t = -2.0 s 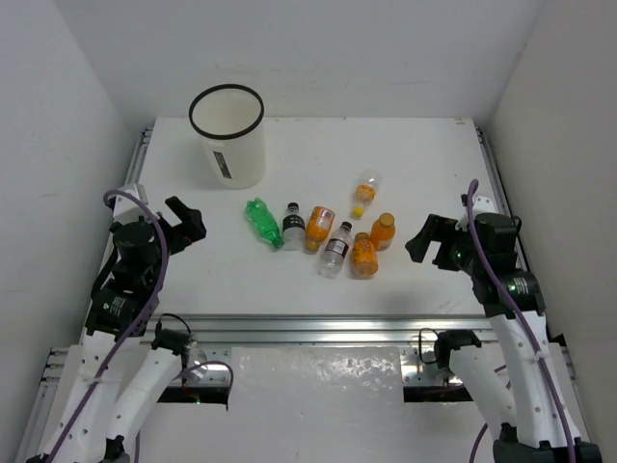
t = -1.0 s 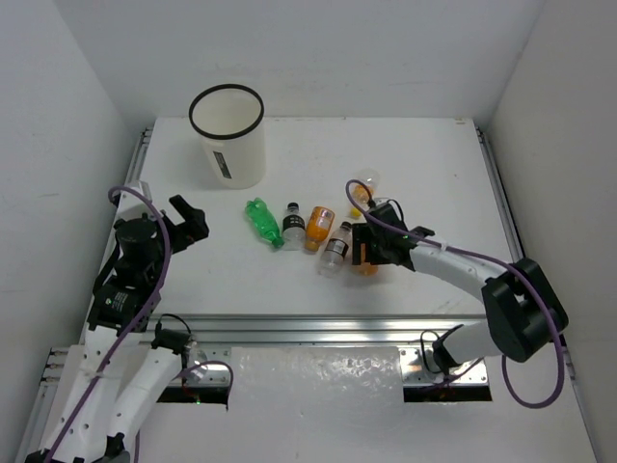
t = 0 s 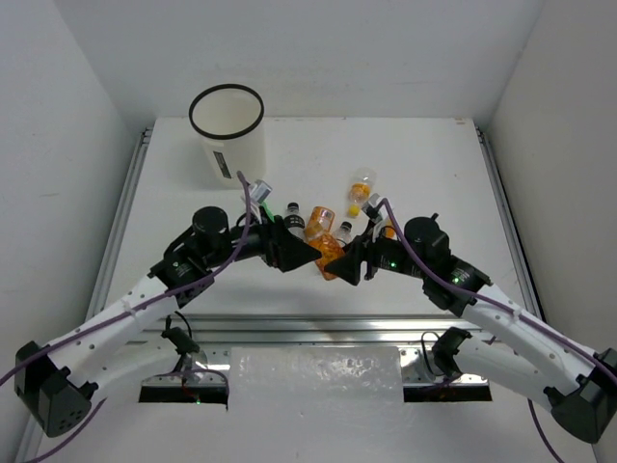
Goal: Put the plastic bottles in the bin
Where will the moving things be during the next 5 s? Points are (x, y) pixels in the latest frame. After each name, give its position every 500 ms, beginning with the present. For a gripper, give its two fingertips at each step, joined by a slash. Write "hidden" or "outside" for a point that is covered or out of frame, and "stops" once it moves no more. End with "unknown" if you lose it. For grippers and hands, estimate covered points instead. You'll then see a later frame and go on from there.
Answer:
orange bottle with patterned label: (326, 253) (324, 250) (281, 177) (215, 110) (229, 133) (232, 140) (232, 140) (232, 140) (232, 140) (232, 140) hidden
plain orange juice bottle: (383, 231) (383, 231) (383, 231) (383, 231) (383, 231) (376, 228) (342, 239) (326, 246) (320, 197) hidden (226, 120)
robot's left gripper: (305, 242)/(320, 252) (319, 238)/(324, 240) (251, 140)/(265, 133) (193, 99)/(220, 81) (182, 142)/(215, 124) (224, 203)/(255, 204) (303, 237)/(318, 261) (321, 263)/(326, 283) (268, 150)/(285, 150) (198, 98)/(217, 88) (192, 105)/(225, 90)
robot's right gripper: (326, 265)/(336, 253) (322, 261)/(331, 247) (356, 232)/(388, 226) (381, 234)/(417, 234) (368, 234)/(400, 232) (374, 226)/(392, 225) (339, 254)/(344, 245) (328, 262)/(329, 253) (366, 216)/(391, 213) (369, 224)/(397, 227) (351, 186)/(379, 191)

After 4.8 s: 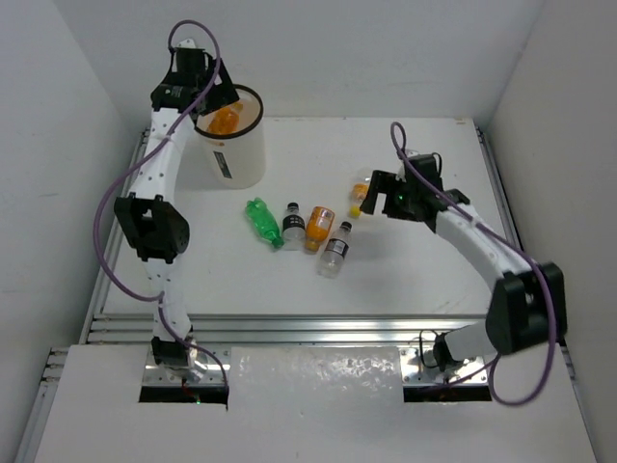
plain orange juice bottle: (226, 120) hidden (225, 138) (225, 138) (225, 138) (225, 138) (225, 138) hidden hidden hidden hidden
clear bottle with yellow cap: (361, 193) (361, 193) (350, 212) (348, 233) (271, 150) (234, 124) (226, 131) (228, 134) (228, 134) hidden (228, 134)
clear bottle with black and white label: (335, 250) (335, 250) (335, 250) (335, 250) (335, 250) (335, 250) (335, 250) hidden (338, 248) (314, 203) (252, 122)
robot's left gripper: (201, 110)/(231, 95) (204, 147)/(240, 136) (291, 197)/(312, 201) (343, 215)/(354, 228) (295, 144)/(314, 141) (192, 82)/(214, 69) (191, 111)/(226, 93) (238, 210)/(269, 205) (316, 239)/(338, 247) (327, 214)/(337, 216) (201, 69)/(215, 59)
robot's right gripper: (362, 207)/(392, 212) (354, 190)/(368, 192) (345, 208)/(356, 200) (340, 250)/(342, 235) (353, 219)/(378, 210) (350, 249)/(378, 250) (323, 249)/(353, 251) (337, 260)/(352, 260) (333, 271)/(343, 259) (329, 263)/(350, 242) (355, 251)/(387, 248)

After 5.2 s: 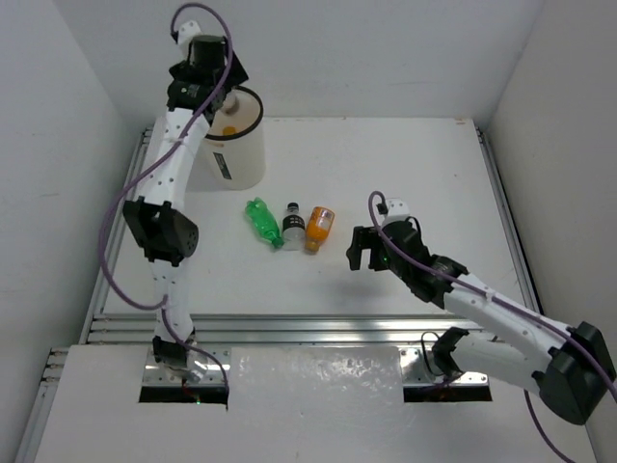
orange bottle with white-marked label: (319, 229) (318, 229) (332, 233) (336, 244) (331, 214) (215, 90) (232, 121) stops
clear bottle with black label: (293, 227) (293, 227) (293, 227) hidden (293, 227) (293, 226) (292, 225) hidden (326, 220) (304, 190) (235, 116)
robot's left gripper: (202, 88)/(232, 70) (196, 105)/(234, 87) (213, 185)/(248, 176) (317, 232)/(342, 239) (326, 212)/(344, 214) (193, 83)/(217, 66) (187, 108)/(219, 89) (192, 176)/(224, 164) (295, 231)/(316, 232) (338, 217)/(343, 219) (245, 110)/(257, 103)
robot's right gripper: (348, 251)/(380, 248) (307, 220)/(337, 222) (324, 237)/(342, 238) (328, 259)/(340, 244) (334, 259)/(356, 234) (353, 251)/(385, 242) (287, 221)/(316, 213) (301, 240)/(312, 238) (323, 245)/(333, 237) (322, 251)/(331, 240) (350, 242)/(382, 233)

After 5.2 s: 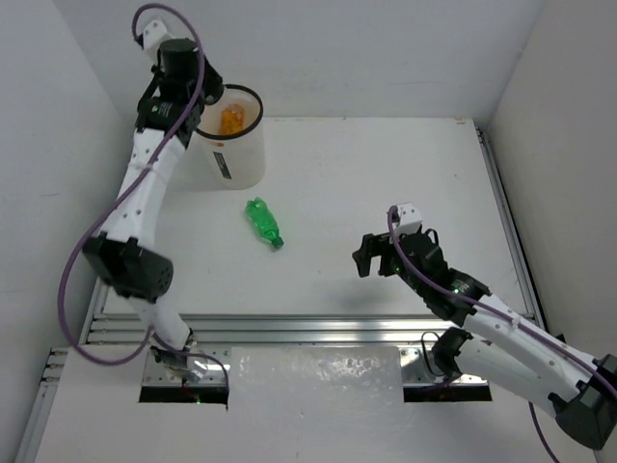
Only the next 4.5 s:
clear bottle with black label: (209, 88) (225, 115) (216, 131) (216, 131) (216, 131) (216, 131) hidden hidden hidden hidden
green plastic bottle: (263, 222) (263, 222) (263, 221) (275, 221) (310, 227) (301, 206) (254, 122) (226, 120) (230, 122) (234, 124)
robot's left gripper: (199, 80)/(211, 71) (191, 109)/(223, 91) (137, 188)/(170, 167) (194, 224)/(223, 214) (302, 242)/(313, 249) (320, 213)/(326, 217) (211, 100)/(227, 89) (199, 99)/(230, 83) (160, 184)/(196, 167) (156, 231)/(190, 218)
robot's right gripper: (354, 253)/(386, 246) (330, 266)/(358, 254) (270, 235)/(294, 222) (285, 245)/(294, 239) (313, 248)/(320, 240) (314, 266)/(329, 242) (369, 259)/(402, 256) (375, 267)/(408, 264) (401, 250)/(438, 247) (418, 267)/(456, 263)

